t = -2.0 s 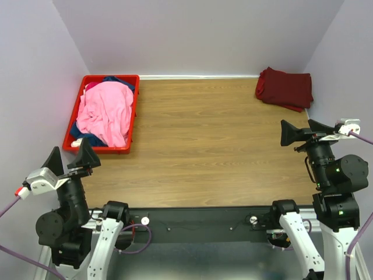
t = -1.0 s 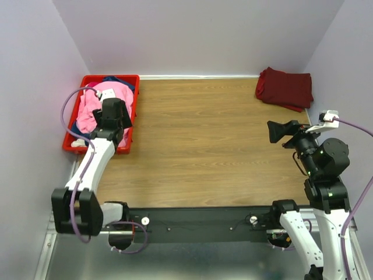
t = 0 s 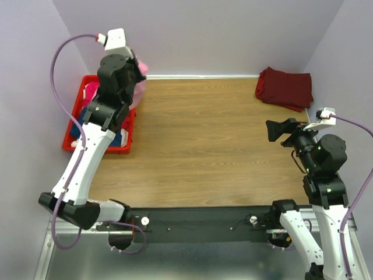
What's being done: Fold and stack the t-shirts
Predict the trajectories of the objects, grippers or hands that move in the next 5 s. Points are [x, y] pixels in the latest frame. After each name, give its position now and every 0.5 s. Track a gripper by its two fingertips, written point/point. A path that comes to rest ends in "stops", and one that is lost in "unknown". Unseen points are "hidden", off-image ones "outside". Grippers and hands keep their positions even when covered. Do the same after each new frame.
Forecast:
pink t-shirt: [127, 87] [226, 100] [228, 155] [228, 155] [228, 155] [228, 155] [229, 155] [232, 153] [234, 153] [230, 149] [213, 133]
robot's left gripper: [134, 60]/[134, 60] [177, 61]/[195, 66] [169, 130]/[186, 133] [184, 150]/[198, 153] [181, 149]/[196, 153] [178, 152]/[193, 155] [179, 153]/[194, 156] [193, 167]/[208, 172] [203, 169]/[214, 172] [202, 164]/[202, 164] [154, 103]/[159, 103]
robot's right gripper: [269, 120]/[288, 122] [270, 119]/[290, 121] [262, 124]/[280, 126] [248, 141]/[257, 145] [239, 150]/[245, 154] [238, 144]/[242, 147] [238, 146]/[241, 149] [245, 123]/[245, 123] [249, 118]/[249, 118] [254, 119]/[254, 119] [279, 104]/[279, 104]

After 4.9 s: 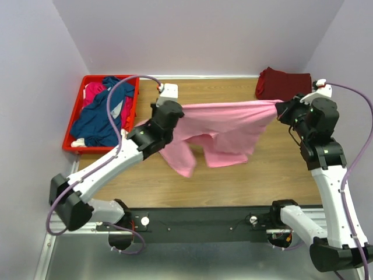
pink t-shirt: [210, 131] [224, 139] [221, 138] [217, 137] stops
robot's left gripper: [161, 111]/[161, 111] [154, 111]/[168, 112] [152, 124]/[166, 123] [164, 130]/[168, 130] [171, 144]/[171, 144] [158, 142]/[170, 137] [149, 106]/[157, 104] [150, 106]/[159, 106] [154, 111]/[162, 111] [156, 112]/[162, 112] [159, 110]/[164, 110]
robot's right gripper: [279, 104]/[279, 104] [274, 122]/[274, 122] [267, 127]/[277, 131] [248, 145]/[257, 149] [243, 153]/[251, 156] [241, 154]/[249, 157] [241, 152]/[249, 155] [244, 150]/[252, 154] stops

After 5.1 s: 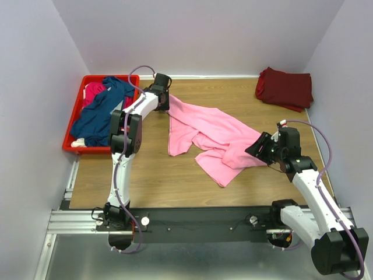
pink t-shirt: [216, 138] [216, 138] [216, 138] [216, 138] [214, 139] [213, 140] [213, 129] [215, 78] [215, 83] [213, 115] [210, 129]
robot's left gripper: [159, 110]/[165, 109] [158, 107]/[165, 107] [158, 110]/[165, 110] [162, 110]/[162, 110] [158, 112]/[158, 112] [156, 119]/[156, 119] [157, 92]/[157, 92] [120, 12]/[120, 12] [118, 44]/[118, 44] [138, 135]/[138, 135] [140, 139]/[140, 139]
robot's right gripper: [246, 150]/[254, 154] [247, 151]/[255, 155] [247, 151]/[255, 155] [249, 151]/[257, 156] [260, 154]/[268, 161] [256, 160]/[262, 165] [257, 142]/[257, 142] [288, 28]/[288, 28] [293, 59]/[293, 59] [256, 150]/[260, 154] [249, 156]/[259, 163]

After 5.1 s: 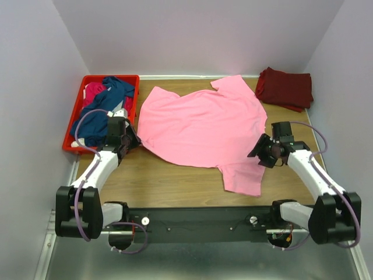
pink t-shirt: [210, 131] [210, 133] [211, 136] [211, 136] [211, 137] [213, 142] stops
robot's left gripper: [139, 139]/[139, 139] [135, 144]/[135, 144] [129, 146]/[140, 141] [152, 133]/[160, 131] [153, 150]/[160, 147] [146, 143]/[153, 139] [157, 87]/[162, 85] [157, 95]/[160, 94] [153, 96]/[155, 95] [149, 97]/[149, 97] [146, 95]/[152, 92]
robot's right gripper: [249, 156]/[258, 162] [259, 154]/[268, 161] [268, 143]/[276, 152] [258, 138]/[264, 146] [257, 147]/[263, 155] [261, 151]/[268, 160] [263, 116]/[268, 122] [260, 105]/[264, 111] [257, 106]/[261, 112] [261, 107]/[265, 113] [262, 100]/[267, 106]

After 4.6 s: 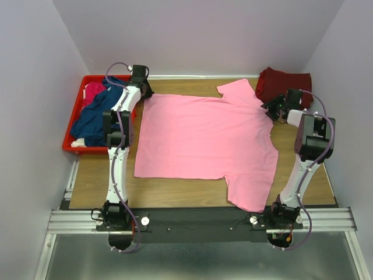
robot's left gripper: [148, 97]/[148, 97] [146, 89]/[153, 86] [155, 113]/[166, 111] [141, 150]/[151, 147] [138, 164]/[148, 161] [140, 173]/[145, 171] [138, 174]/[145, 171] [142, 172]/[142, 172] [139, 165]/[139, 165] stops
robot's right gripper: [262, 107]/[266, 113] [262, 98]/[268, 104] [247, 143]/[256, 147] [250, 144]/[260, 148] [251, 136]/[260, 140] [249, 140]/[258, 144] [248, 140]/[257, 144] [250, 142]/[259, 146] [272, 156]/[279, 163] [269, 164]/[274, 170] [271, 167]/[276, 173]

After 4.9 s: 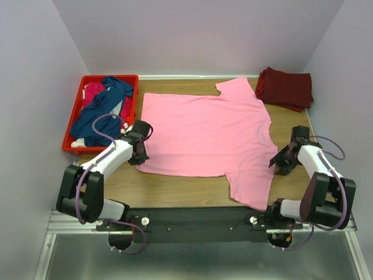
pink t-shirt: [214, 139] [214, 139] [214, 139] [214, 129] [214, 122] [214, 121] [214, 121] [214, 121] [214, 121] [212, 120] [210, 118]
robot's left gripper: [140, 163]/[140, 163] [141, 162]/[141, 162] [141, 162]/[141, 162] [137, 152]/[137, 152] [140, 139]/[140, 139] [141, 137]/[141, 137] [135, 135]/[143, 133] [133, 119]/[149, 115] [137, 119]/[154, 115] [137, 122]/[153, 119] [138, 129]/[154, 126]
robot's right gripper: [271, 167]/[276, 173] [269, 169]/[274, 175] [271, 172]/[271, 172] [277, 151]/[277, 151] [276, 137]/[276, 137] [272, 134]/[272, 134] [268, 129]/[275, 134] [259, 149]/[268, 154] [253, 161]/[260, 164] [256, 143]/[256, 143] [246, 112]/[246, 112]

